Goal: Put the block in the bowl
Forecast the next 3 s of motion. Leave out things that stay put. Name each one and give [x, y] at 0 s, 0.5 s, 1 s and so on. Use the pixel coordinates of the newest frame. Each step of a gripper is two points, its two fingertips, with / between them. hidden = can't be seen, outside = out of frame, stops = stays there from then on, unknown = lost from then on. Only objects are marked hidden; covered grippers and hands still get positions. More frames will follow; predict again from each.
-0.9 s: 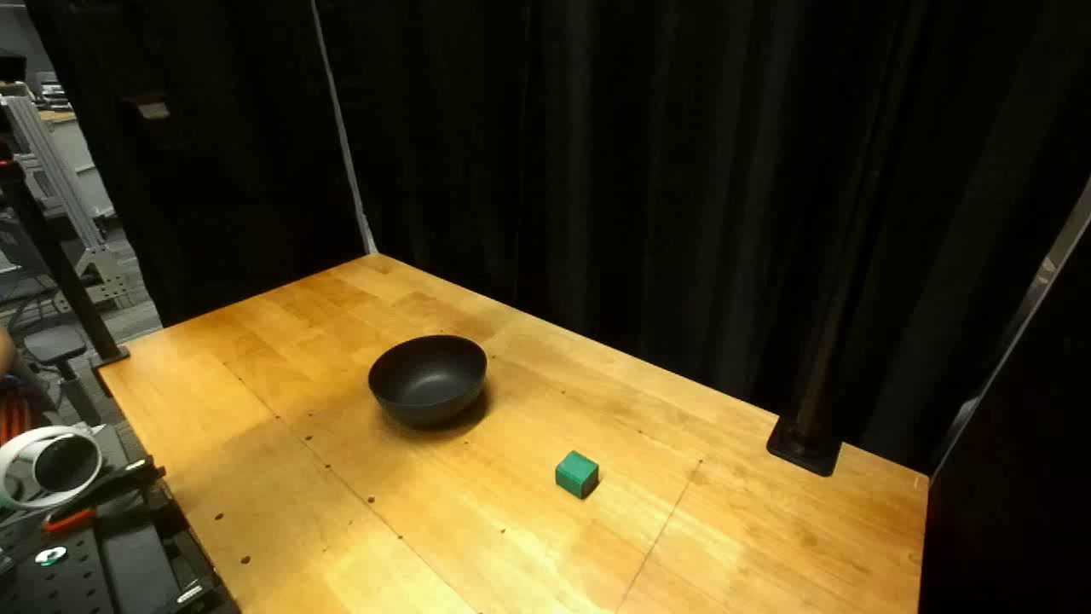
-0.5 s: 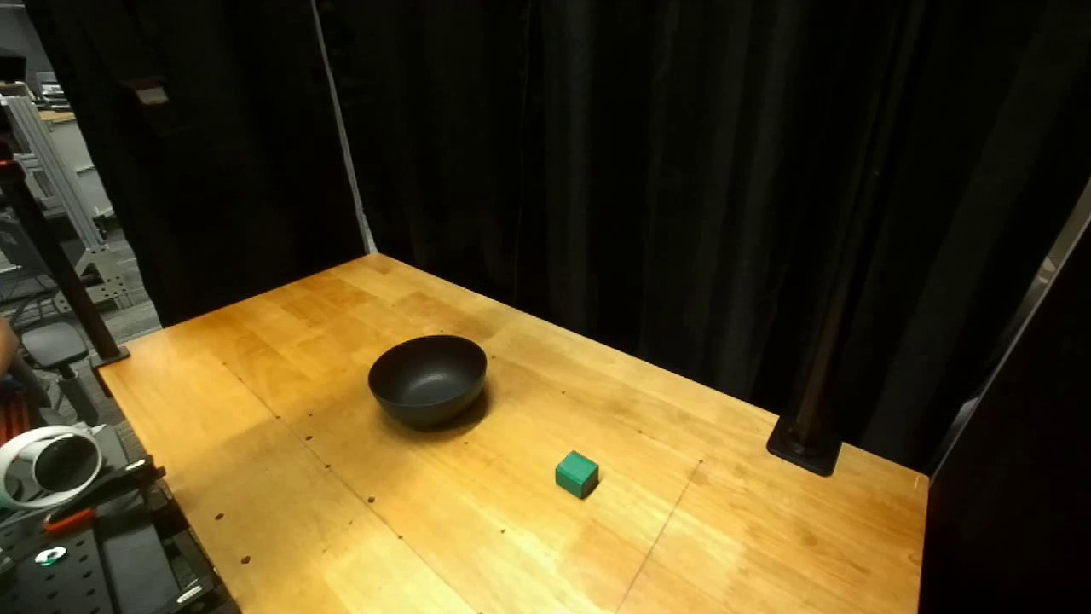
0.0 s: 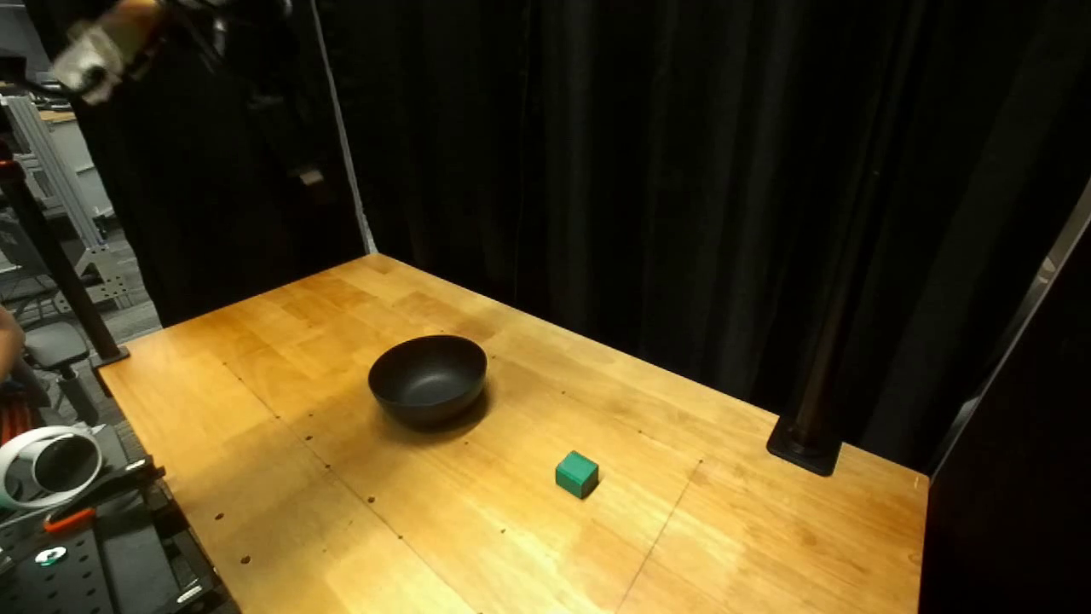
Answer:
green block: [576, 474] [576, 474] [576, 474] [576, 474] [579, 473] [554, 425] [467, 362]
robot gripper: [312, 179]/[336, 153] [441, 329]/[454, 289] [518, 423]/[536, 374] [563, 479]/[584, 430] [573, 488]/[590, 461] [547, 440]/[561, 418] [462, 375]/[474, 356]

